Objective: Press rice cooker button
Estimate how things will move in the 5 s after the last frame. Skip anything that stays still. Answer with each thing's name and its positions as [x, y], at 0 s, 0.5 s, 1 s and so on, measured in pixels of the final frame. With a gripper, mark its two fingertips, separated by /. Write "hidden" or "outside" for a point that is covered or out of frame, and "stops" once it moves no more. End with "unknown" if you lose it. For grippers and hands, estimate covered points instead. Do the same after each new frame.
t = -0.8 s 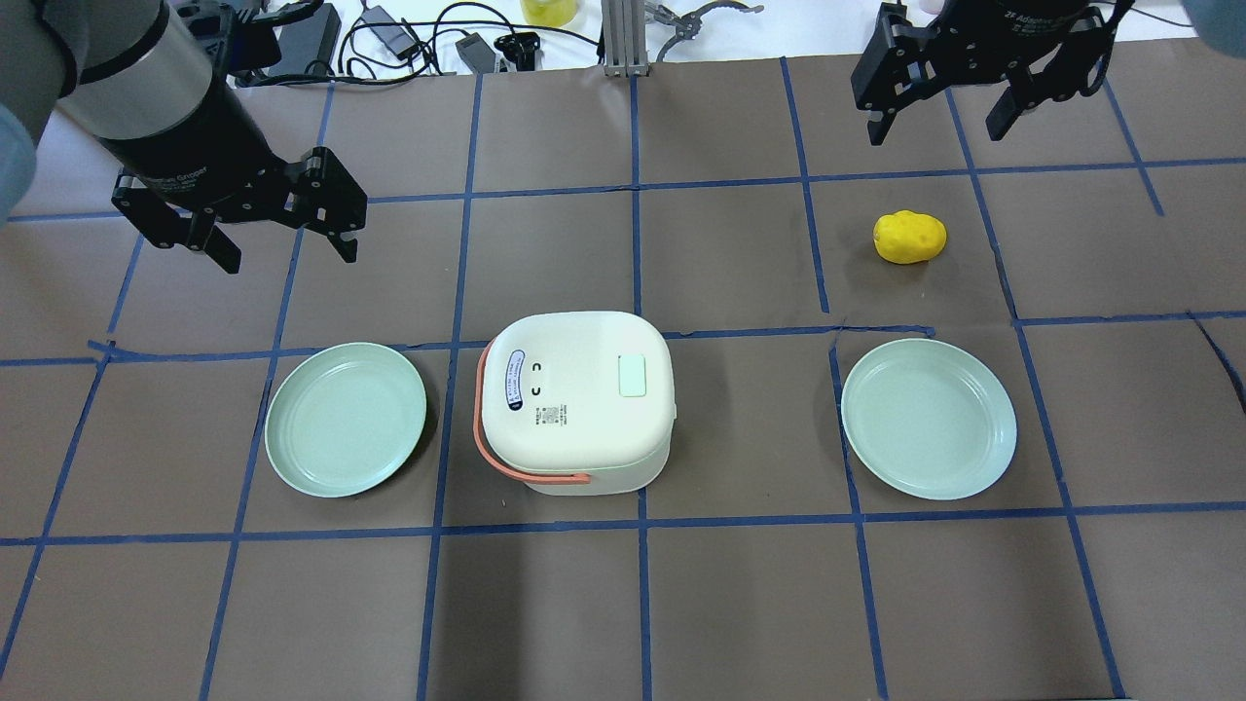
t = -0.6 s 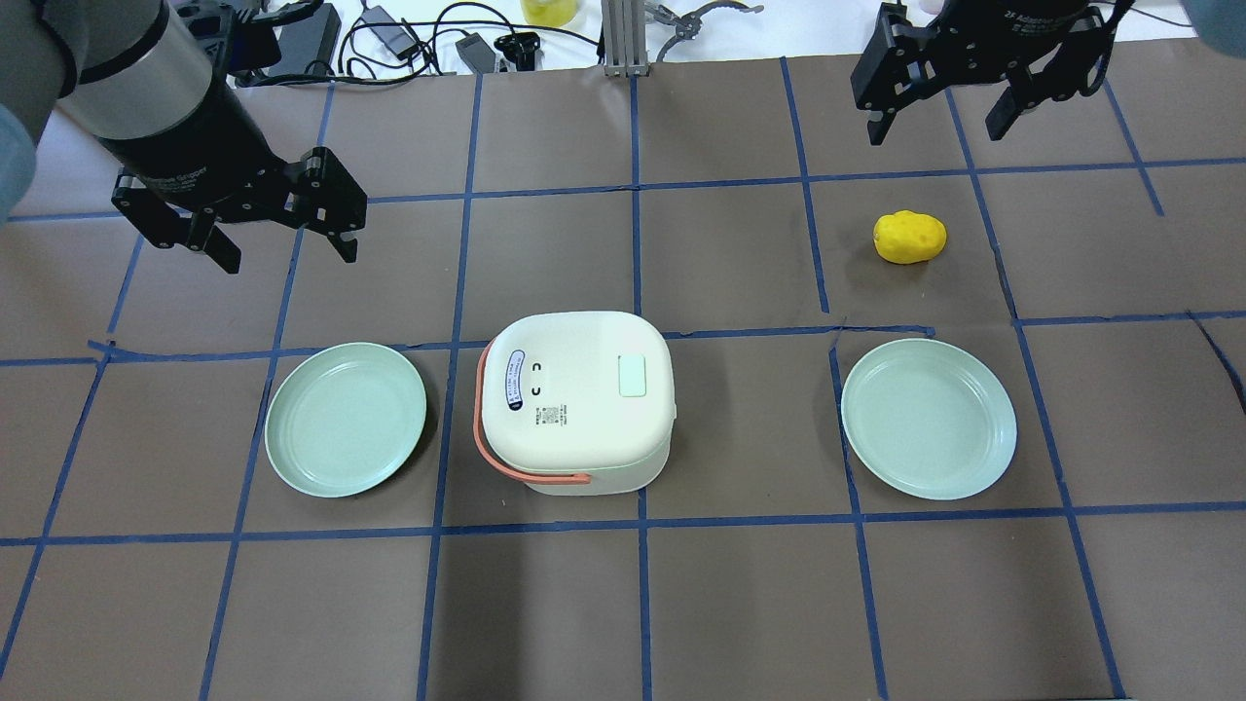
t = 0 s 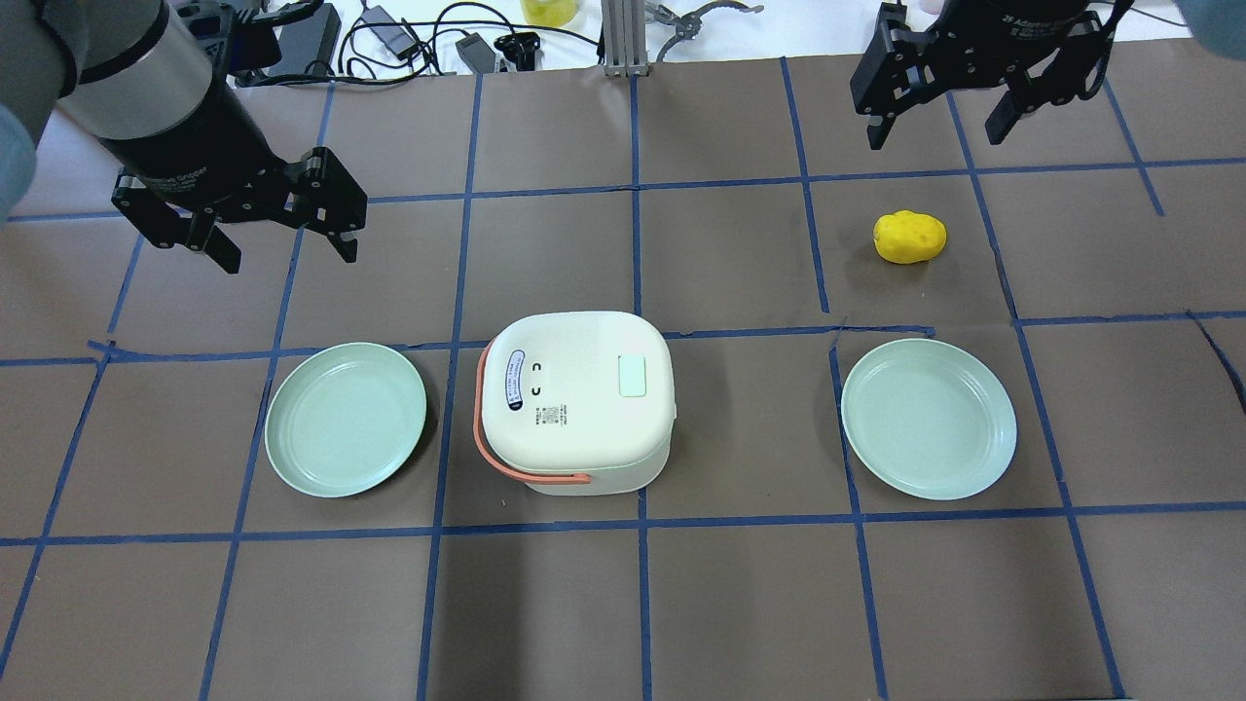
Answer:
robot's right gripper: [879, 140]/[989, 135] [875, 153]/[985, 148] [853, 159]/[956, 164] [763, 208]/[846, 212] [730, 277]/[746, 278] [686, 316]/[686, 316] [646, 342]/[646, 342] [639, 347]/[640, 347] [639, 355]/[640, 355] stops

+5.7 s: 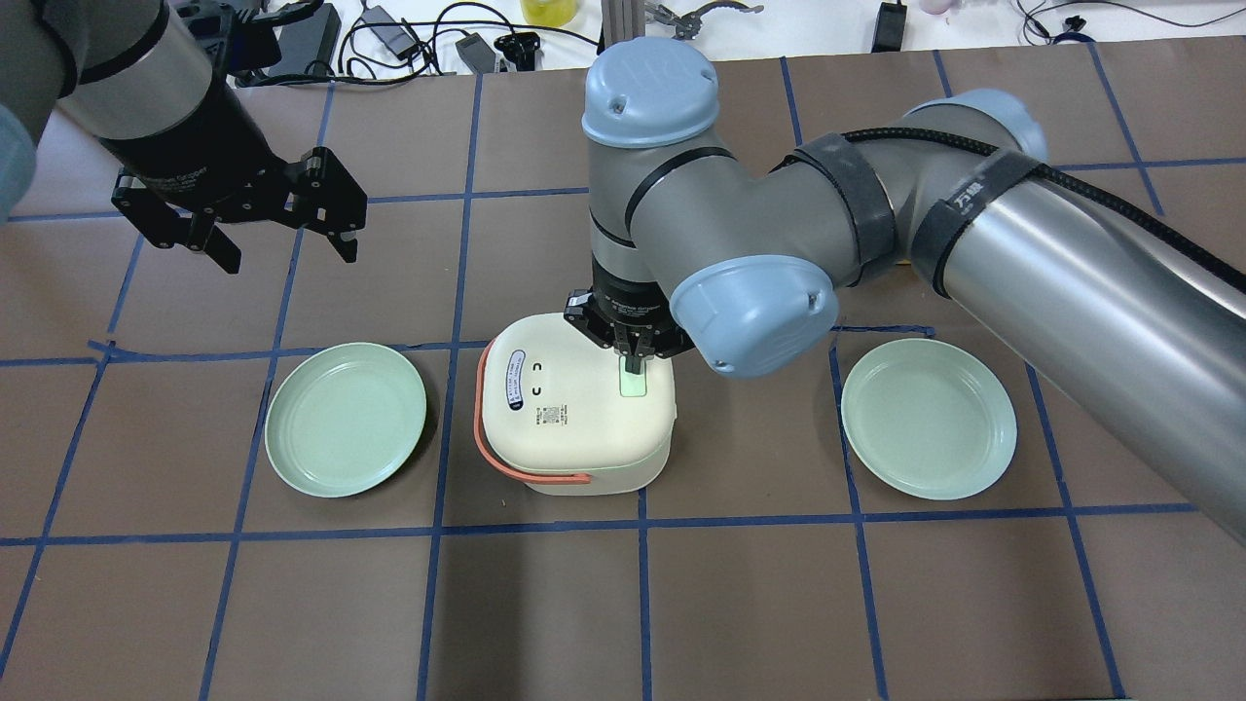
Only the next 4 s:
white rice cooker lid: [576, 391] [576, 391] [573, 384] [540, 372] [479, 355] [469, 352] stops
robot's right gripper: [637, 364]/[638, 365] [634, 369]/[634, 369] [632, 352]/[633, 353] [619, 288]/[684, 296] [705, 183]/[807, 188] [845, 109]/[955, 110] [904, 91]/[1019, 91] stops

